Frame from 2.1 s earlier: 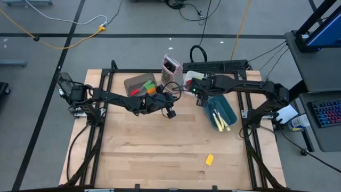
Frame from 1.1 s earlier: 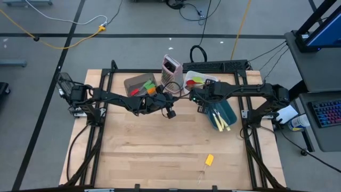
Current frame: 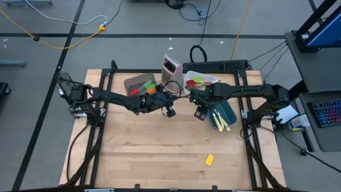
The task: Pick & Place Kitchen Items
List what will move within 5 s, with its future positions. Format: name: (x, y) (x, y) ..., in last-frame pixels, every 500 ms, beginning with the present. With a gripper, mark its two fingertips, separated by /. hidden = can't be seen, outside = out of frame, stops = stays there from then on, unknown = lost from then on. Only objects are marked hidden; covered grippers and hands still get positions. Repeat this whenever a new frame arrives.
yellow spatula with clear handle: (206, 167) (206, 167) (206, 167) (206, 167) (206, 167) (206, 167) (206, 167) (205, 167) (203, 167) (200, 167) (198, 167)
robot's left gripper: (177, 96)/(177, 97) (177, 96)/(177, 97) (178, 95)/(178, 96) (179, 94)/(180, 95) (179, 91)/(179, 92) (178, 89)/(179, 90) (178, 92)/(178, 93) (178, 94)/(179, 95) (178, 94)/(179, 95) (178, 93)/(179, 94) (177, 91)/(178, 92)
robot's right gripper: (201, 110)/(204, 104) (201, 114)/(204, 109) (200, 119)/(204, 114) (201, 126)/(205, 121) (205, 149)/(206, 142) (208, 165)/(206, 158) (214, 161)/(211, 156) (212, 163)/(208, 158) (211, 160)/(207, 156) (208, 158)/(207, 157) (204, 158)/(203, 157)

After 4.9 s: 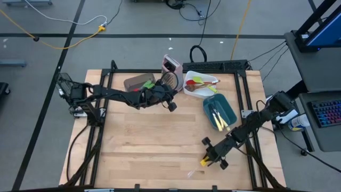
yellow spatula with clear handle: (198, 167) (197, 166) (197, 165) (196, 168) (197, 149) (199, 124) (201, 108) (201, 103) (198, 108) (193, 112) (188, 116)
robot's left gripper: (178, 91)/(178, 92) (177, 90)/(178, 91) (177, 91)/(178, 91) (177, 91)/(177, 92) (177, 91)/(177, 92) (177, 92)/(178, 93) (177, 92)/(178, 93) (179, 96)/(179, 97) (184, 110)/(184, 111) (187, 116)/(186, 123) (182, 115)/(181, 123)
robot's right gripper: (204, 158)/(203, 157) (205, 160)/(204, 158) (205, 162)/(202, 157) (206, 162)/(204, 160) (204, 162)/(203, 161) (200, 129)/(199, 128) (210, 104)/(211, 103) (205, 105)/(205, 104) (204, 113)/(204, 112) (193, 120)/(194, 119) (190, 120)/(190, 119)

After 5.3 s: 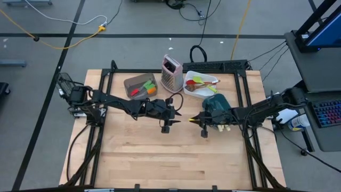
yellow spatula with clear handle: (185, 119) (182, 118) (178, 116) (165, 108) (147, 95) (145, 93) stops
robot's left gripper: (182, 115)/(181, 121) (181, 118)/(181, 118) (179, 118)/(179, 118) (167, 113)/(167, 113) (148, 92)/(148, 92) (141, 90)/(141, 90) (140, 91)/(142, 93) (138, 81)/(140, 84) (132, 90)/(132, 90) (130, 99)/(130, 99) (131, 105)/(131, 105)
robot's right gripper: (190, 120)/(190, 119) (189, 120)/(189, 119) (189, 121)/(189, 118) (189, 123)/(190, 117) (189, 122)/(190, 117) (189, 122)/(190, 117) (189, 122)/(190, 117) (189, 122)/(190, 117) (189, 122)/(190, 117) (196, 119)/(197, 114) (207, 117)/(207, 112)

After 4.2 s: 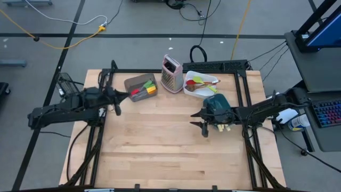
robot's left gripper: (131, 93)/(131, 94) (130, 102)/(131, 102) (133, 106)/(133, 107) stops
robot's right gripper: (190, 121)/(190, 116) (200, 118)/(201, 112) (210, 117)/(210, 111) (215, 116)/(215, 111) (216, 116)/(216, 111) (215, 122)/(214, 116) stops

